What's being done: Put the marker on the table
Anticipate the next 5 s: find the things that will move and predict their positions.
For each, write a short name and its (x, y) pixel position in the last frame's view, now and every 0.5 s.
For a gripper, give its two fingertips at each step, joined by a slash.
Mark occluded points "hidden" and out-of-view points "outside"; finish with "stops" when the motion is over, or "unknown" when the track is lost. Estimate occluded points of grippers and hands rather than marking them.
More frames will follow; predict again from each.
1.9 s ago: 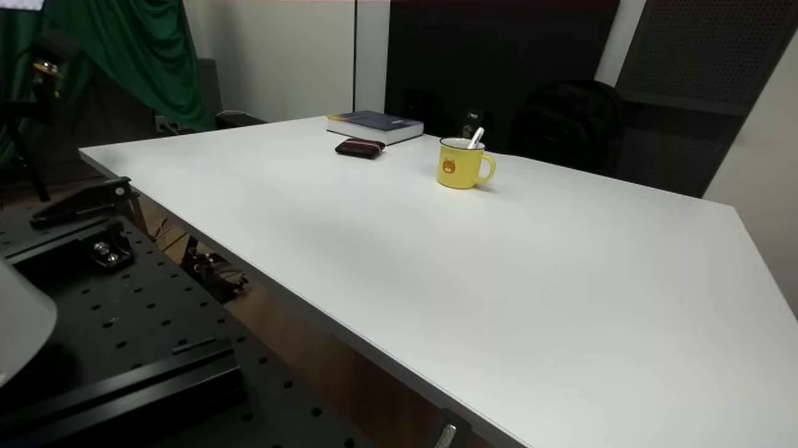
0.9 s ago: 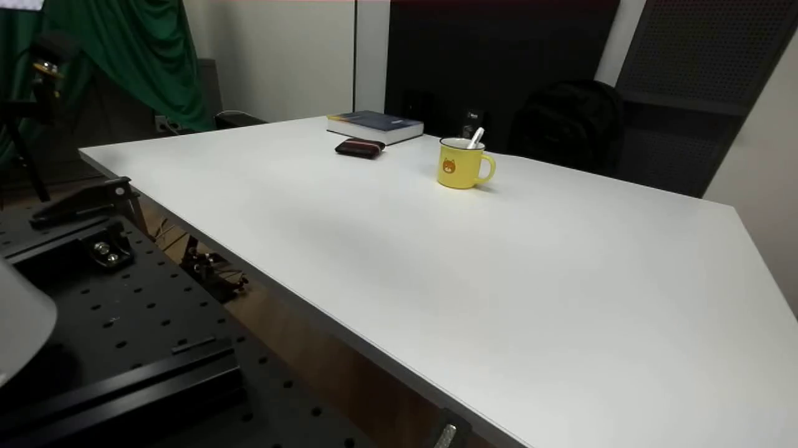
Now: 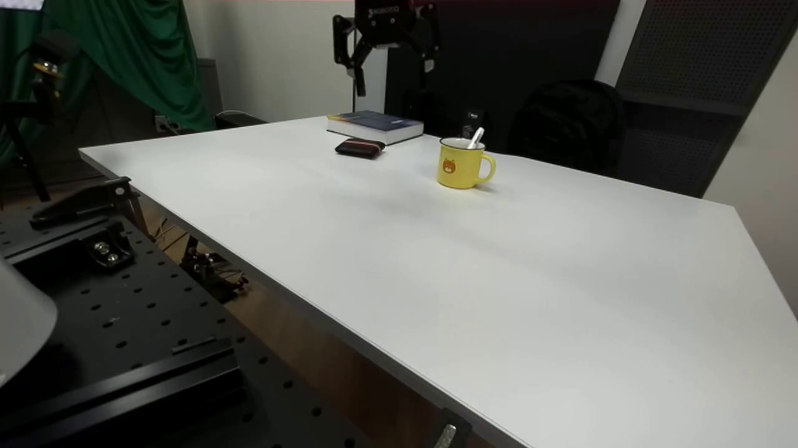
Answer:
black two-finger gripper: (362, 95)/(423, 95) (393, 105)/(446, 103) (425, 115)/(468, 111) (447, 122)/(483, 117) (448, 122)/(483, 118) (450, 119)/(485, 114) (459, 110)/(494, 104) (469, 100)/(505, 92) (478, 106)/(515, 98) (479, 117)/(514, 112) (477, 127)/(507, 123)

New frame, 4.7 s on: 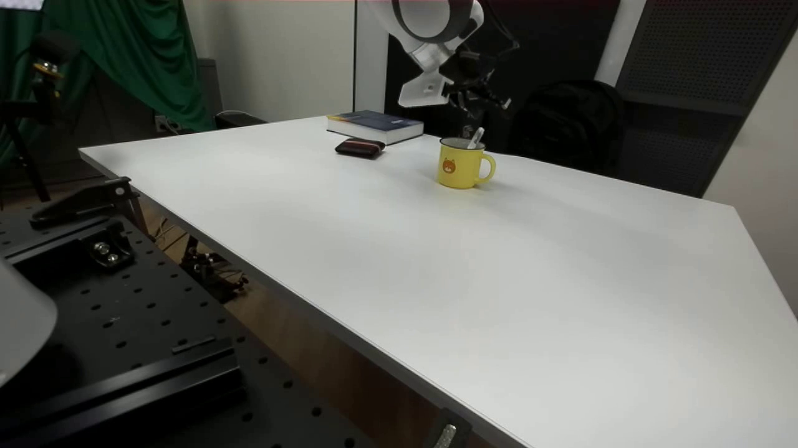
white marker with blue cap: (465, 154) (465, 154) (465, 154) (470, 155) (481, 154) (493, 129) (496, 92) (458, 118) (419, 143) (402, 157) (398, 164)
black two-finger gripper: (478, 122)/(511, 117) (476, 131)/(503, 129) (474, 139)/(494, 141) (480, 141)/(486, 138) (493, 139)/(500, 137) (505, 115)/(511, 111) (509, 78)/(515, 75) (471, 109)/(478, 107) (434, 140)/(441, 140) (413, 148)/(426, 151) (403, 142)/(425, 147)

